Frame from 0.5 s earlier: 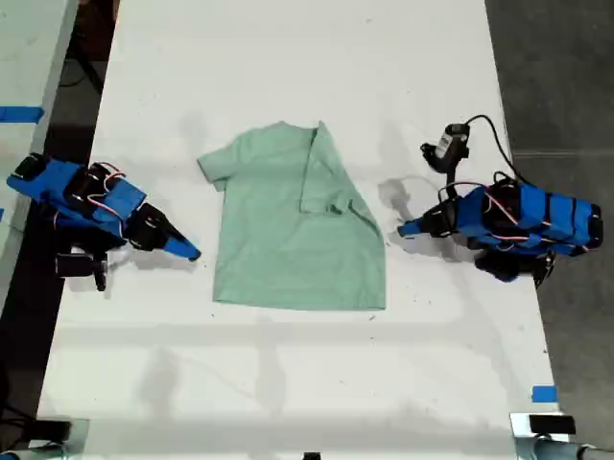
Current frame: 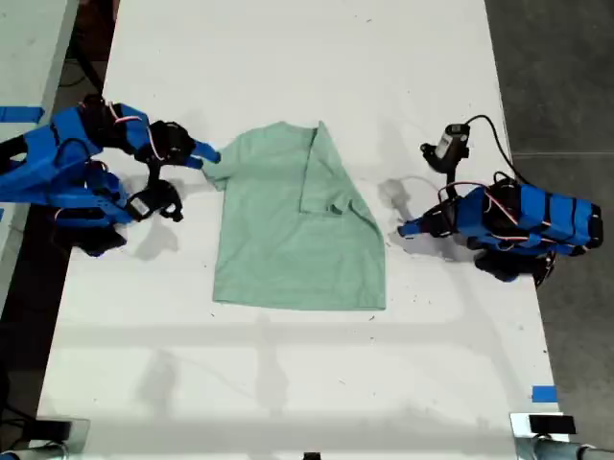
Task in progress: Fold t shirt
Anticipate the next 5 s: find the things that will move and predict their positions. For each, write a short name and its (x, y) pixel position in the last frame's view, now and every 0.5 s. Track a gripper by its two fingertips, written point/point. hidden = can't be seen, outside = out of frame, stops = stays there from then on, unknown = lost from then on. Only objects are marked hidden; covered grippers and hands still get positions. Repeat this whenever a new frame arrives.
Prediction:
robot's left gripper: (212, 160)/(221, 156) (204, 139)/(221, 133) (208, 157)/(209, 157) (228, 127)/(229, 127) (293, 187)/(303, 188) (252, 120)/(253, 120) (202, 226)/(202, 226) (203, 251)/(210, 248) (206, 246)/(210, 249) stops

